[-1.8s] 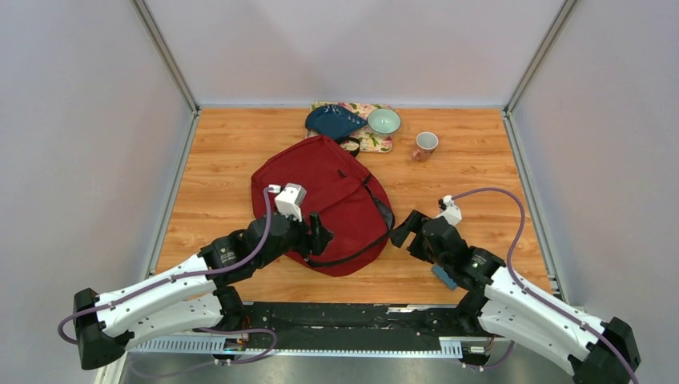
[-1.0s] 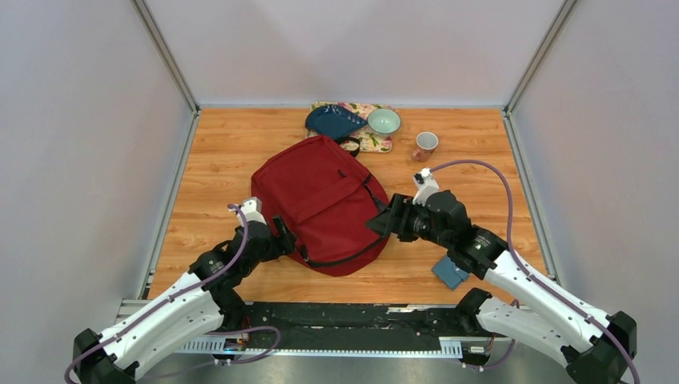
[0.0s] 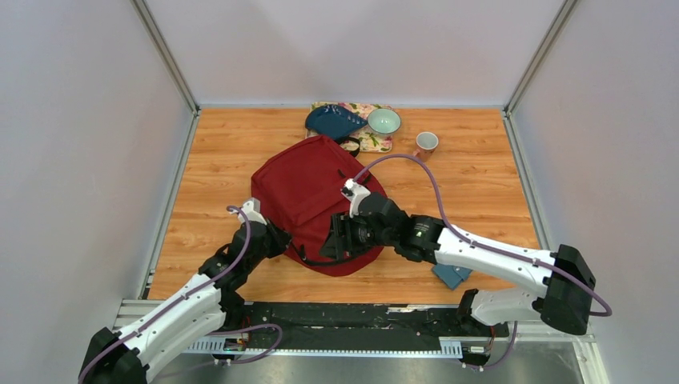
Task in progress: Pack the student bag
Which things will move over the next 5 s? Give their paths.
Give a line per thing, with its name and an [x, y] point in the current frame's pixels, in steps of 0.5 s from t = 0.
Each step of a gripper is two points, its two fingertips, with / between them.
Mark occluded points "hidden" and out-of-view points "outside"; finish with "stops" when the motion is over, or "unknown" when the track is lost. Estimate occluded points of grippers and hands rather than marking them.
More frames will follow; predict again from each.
robot's left gripper: [289, 234]/[289, 234] [290, 233]/[290, 233] [290, 233]/[290, 233] [291, 234]/[291, 234] [292, 235]/[292, 235] [292, 235]/[292, 235] [289, 235]/[289, 235] [285, 235]/[285, 235] [275, 234]/[278, 233] [284, 243]/[297, 233] [292, 258]/[305, 245]
robot's right gripper: [320, 253]/[336, 248] [305, 252]/[317, 248] [302, 252]/[313, 248] [301, 254]/[310, 251] [298, 251]/[301, 249] [303, 249]/[303, 249] [305, 254]/[305, 254] [322, 257]/[322, 257] [337, 245]/[337, 245] stops

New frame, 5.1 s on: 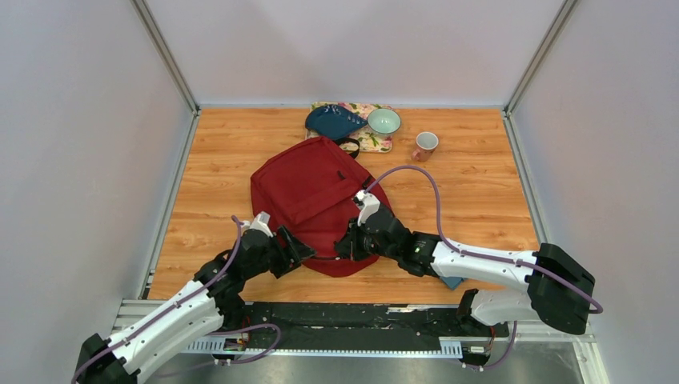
robot's left gripper: [300, 261]/[314, 250] [307, 252]/[307, 252] [292, 249]/[292, 249] [277, 244]/[277, 244] [273, 249]/[288, 237] [283, 256]/[296, 243] [293, 256]/[293, 256] [285, 256]/[285, 256] [260, 235]/[278, 226] [288, 225]/[306, 233] [325, 246]/[339, 268]
robot's right gripper: [335, 247]/[335, 247] [337, 249]/[337, 249] [338, 248]/[338, 248] [337, 246]/[337, 246] [336, 253]/[336, 253] [317, 262]/[317, 262] [323, 263]/[323, 263] [352, 243]/[352, 243] stops

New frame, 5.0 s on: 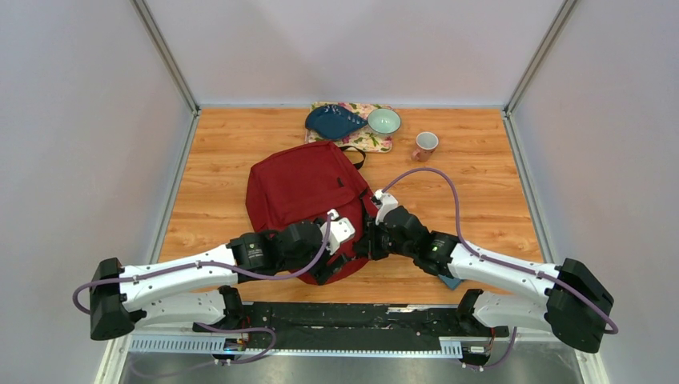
red backpack: [311, 211] [311, 212] [311, 213] [311, 214] [311, 214] [312, 215] [314, 216] [313, 217] [312, 220] [311, 223] [317, 224]
robot's left gripper: [326, 246]/[340, 268] [334, 258]/[342, 272] [337, 269]/[337, 269] [325, 272]/[326, 272] [335, 246]/[351, 263] [356, 249]/[370, 267] [362, 259]/[362, 259] [359, 265]/[359, 265] [351, 278]/[351, 278] [347, 283]/[347, 283] [330, 276]/[339, 286]
robot's right gripper: [354, 247]/[354, 247] [354, 247]/[354, 247] [359, 242]/[359, 242] [368, 227]/[368, 227] [371, 234]/[371, 234] [372, 235]/[372, 235] [375, 235]/[375, 235] [375, 231]/[375, 231] [374, 213]/[374, 213] [364, 195]/[364, 195] [378, 200]/[378, 200]

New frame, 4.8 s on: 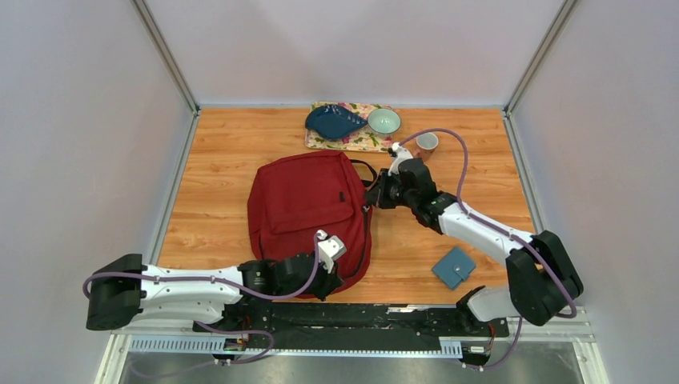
red backpack: [311, 223] [330, 228] [331, 229] [331, 229] [330, 230] [328, 233] stops
robot's left gripper: [343, 281]/[343, 282] [314, 256]/[331, 269] [309, 250]/[328, 263] [308, 246]/[330, 262] [309, 213]/[335, 221] [351, 207]/[373, 215] [350, 211]/[371, 218] [358, 214]/[363, 216] [360, 216]/[360, 216] [358, 212]/[369, 215] [362, 214]/[367, 216]
robot's right gripper: [366, 195]/[366, 195] [394, 206]/[394, 206] [390, 209]/[408, 212] [380, 218]/[399, 222] [382, 224]/[382, 224] [378, 234]/[378, 234] [375, 236]/[376, 236] stops

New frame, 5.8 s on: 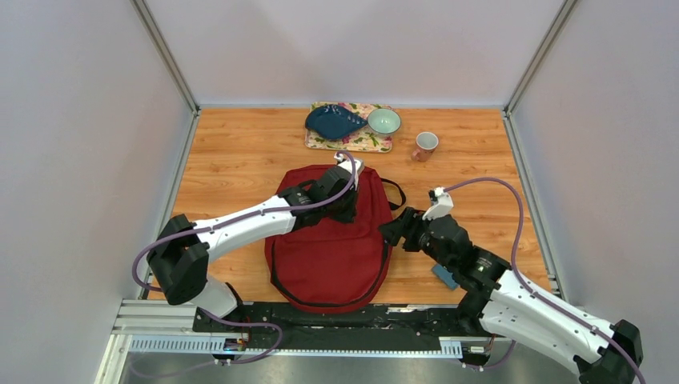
blue wallet: [453, 268] [453, 268] [453, 268] [453, 268] [453, 268] [453, 268] [453, 268] [453, 268] [453, 268] [447, 266] [430, 259]
robot's left gripper: [355, 212]/[355, 212] [355, 210]/[355, 210] [355, 211]/[355, 211] [345, 212]/[345, 212] [304, 211]/[304, 211] [285, 216]/[293, 216] [265, 215]/[292, 214] [265, 204]/[292, 202] [276, 206]/[302, 206] stops
robot's right gripper: [379, 228]/[396, 229] [367, 232]/[375, 232] [363, 229]/[366, 229] [370, 228]/[370, 228] [376, 228]/[376, 228] [374, 229]/[378, 230] [391, 217]/[410, 222] [441, 218]/[465, 237] [467, 240]/[487, 267] [449, 246]/[470, 269] [418, 232]/[435, 247]

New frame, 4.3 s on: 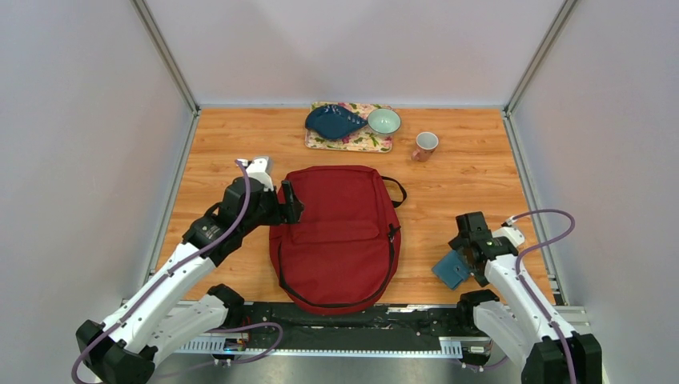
blue wallet: [453, 268] [436, 261] [419, 254] [402, 247] [396, 244] [395, 243] [401, 240] [410, 217] [394, 206] [377, 210] [369, 216]
robot's left gripper: [277, 206]/[302, 205] [277, 206]/[302, 205] [282, 205]/[306, 204] [285, 206]/[309, 205] [285, 206]/[309, 205] [286, 206]/[310, 204] [285, 206]/[309, 205] [291, 201]/[314, 201] [325, 200]/[340, 201] [350, 200]/[359, 204] [357, 200]/[357, 200]
robot's right gripper: [460, 249]/[480, 274] [427, 233]/[447, 251] [410, 237]/[427, 250] [403, 240]/[415, 248] [401, 238]/[408, 243] [402, 241]/[404, 242] [410, 241]/[410, 241] [428, 217]/[428, 217] [407, 206]/[407, 206] [386, 214]/[386, 214] [382, 215]/[382, 215]

